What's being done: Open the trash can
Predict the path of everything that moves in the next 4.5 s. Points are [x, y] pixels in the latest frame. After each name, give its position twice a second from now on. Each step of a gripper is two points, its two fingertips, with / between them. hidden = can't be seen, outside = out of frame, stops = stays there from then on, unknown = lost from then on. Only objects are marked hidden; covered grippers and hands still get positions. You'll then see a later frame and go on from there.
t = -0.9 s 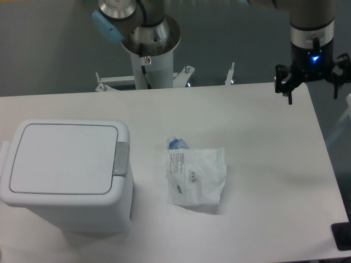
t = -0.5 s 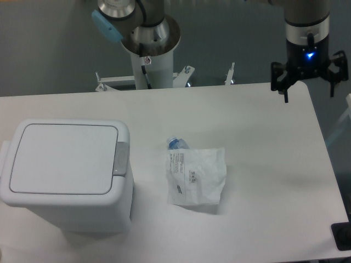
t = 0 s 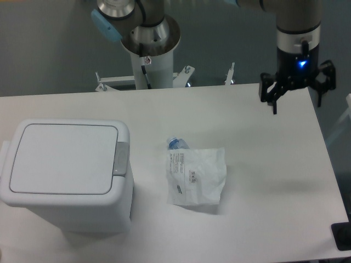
white trash can lid: [64, 159] [64, 159] [64, 159] [64, 159] [64, 159] [64, 159] [64, 159] [63, 157] [44, 150] [13, 139]
gripper: [316, 104]/[276, 112] [289, 125]/[252, 133] [253, 132]/[219, 144] [246, 133]/[213, 145] [195, 150]/[157, 157] [178, 154]/[138, 159] [169, 159]/[129, 164] [167, 159]/[128, 164] [167, 159]/[128, 164] [198, 152]/[155, 157]

